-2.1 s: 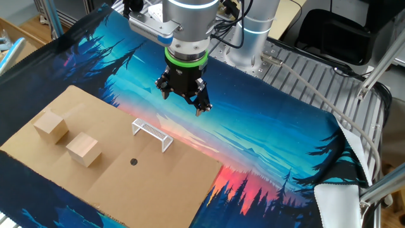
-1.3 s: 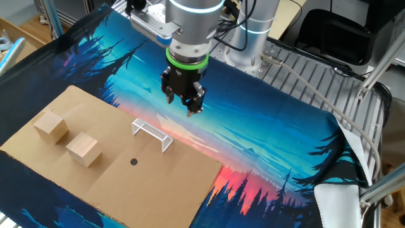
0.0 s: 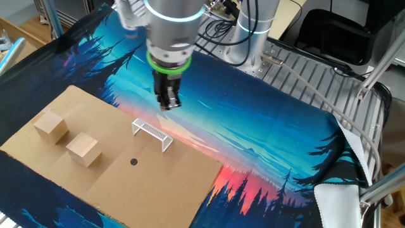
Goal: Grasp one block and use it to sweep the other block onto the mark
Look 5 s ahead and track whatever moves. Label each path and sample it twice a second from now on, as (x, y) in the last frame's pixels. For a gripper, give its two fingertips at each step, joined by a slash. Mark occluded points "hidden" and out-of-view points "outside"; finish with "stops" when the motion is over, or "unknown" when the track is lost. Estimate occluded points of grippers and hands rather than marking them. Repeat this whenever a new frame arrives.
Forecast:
gripper: (165, 107)/(165, 107) (152, 108)/(152, 108) (136, 109)/(136, 109) (121, 105)/(121, 105) (121, 104)/(121, 104) (121, 105)/(121, 105) (121, 105)/(121, 105) (115, 107)/(115, 107) (88, 110)/(88, 110) (53, 104)/(53, 104) (40, 104)/(40, 104)

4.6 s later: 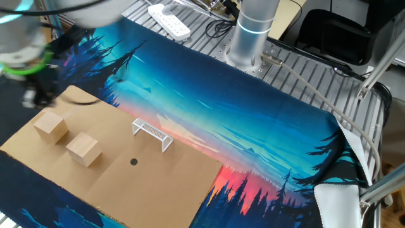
gripper: (53, 104)/(53, 104) (40, 104)/(40, 104) (40, 108)/(42, 106) (41, 117)/(47, 111) (35, 127)/(50, 113) (37, 127)/(52, 111) (37, 130)/(52, 114) (39, 131)/(54, 116) (40, 132)/(54, 117) (37, 132)/(56, 113) (44, 133)/(64, 113)

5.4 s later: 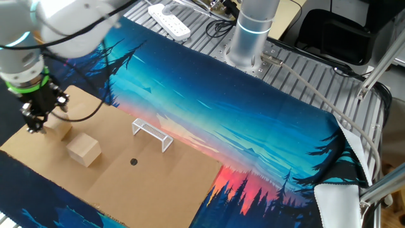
wooden block: (56, 125) (55, 126) (55, 126) (57, 125) (56, 127) (59, 129) (61, 132) (64, 135) (67, 137) (71, 139) (76, 142)
wooden block: (84, 149) (84, 149) (84, 149) (84, 149) (84, 149) (84, 149) (84, 149) (84, 150) (85, 150) (86, 151) (91, 154)
gripper: (45, 132)/(64, 113) (46, 131)/(64, 112) (48, 131)/(63, 114) (49, 130)/(62, 116) (49, 132)/(63, 118) (51, 134)/(65, 120) (53, 137)/(68, 123) (56, 140)/(71, 126) (59, 143)/(74, 130) (62, 146)/(78, 132) (70, 149)/(85, 135)

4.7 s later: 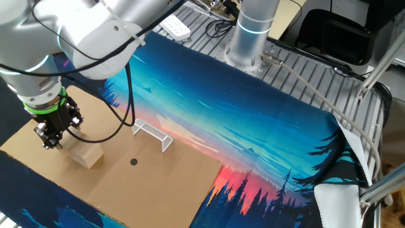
wooden block: (72, 140) (80, 144) (87, 146) (91, 146) (95, 146) (92, 146) (88, 145) (88, 145) (89, 145) (89, 145) (91, 148)
wooden block: (86, 151) (94, 156) (100, 160) (104, 162) (107, 164) stops
gripper: (62, 146)/(77, 132) (70, 149)/(85, 135) (78, 148)/(93, 134) (85, 151)/(100, 137) (89, 151)/(104, 138) (87, 151)/(102, 137) (80, 151)/(94, 137) stops

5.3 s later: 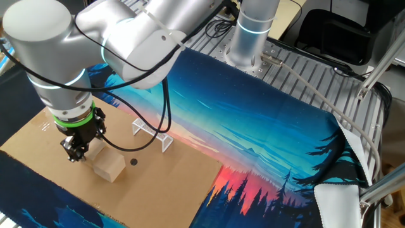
wooden block: (94, 151) (95, 153) (97, 154) (101, 156) (104, 158) (99, 156) (98, 155) (100, 155) stops
wooden block: (109, 165) (111, 166) (113, 168) (116, 170) (120, 172) stops
gripper: (85, 157)/(99, 142) (86, 159)/(100, 144) (88, 161)/(103, 146) (91, 162)/(106, 147) (94, 163)/(109, 148) (90, 161)/(104, 145) stops

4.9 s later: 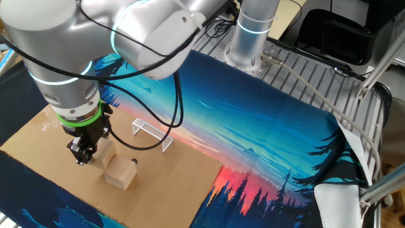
wooden block: (102, 154) (102, 153) (99, 156) (89, 166) (87, 174) (89, 184) (93, 193) (96, 198) (98, 198) (100, 199) (103, 199)
gripper: (92, 159)/(104, 142) (94, 159)/(104, 141) (91, 160)/(103, 143) (83, 166)/(96, 149) (75, 179)/(87, 161) (82, 187)/(90, 167) (87, 204)/(90, 183) (95, 208)/(92, 188) (99, 211)/(91, 192) (101, 211)/(90, 194) (108, 210)/(96, 193)

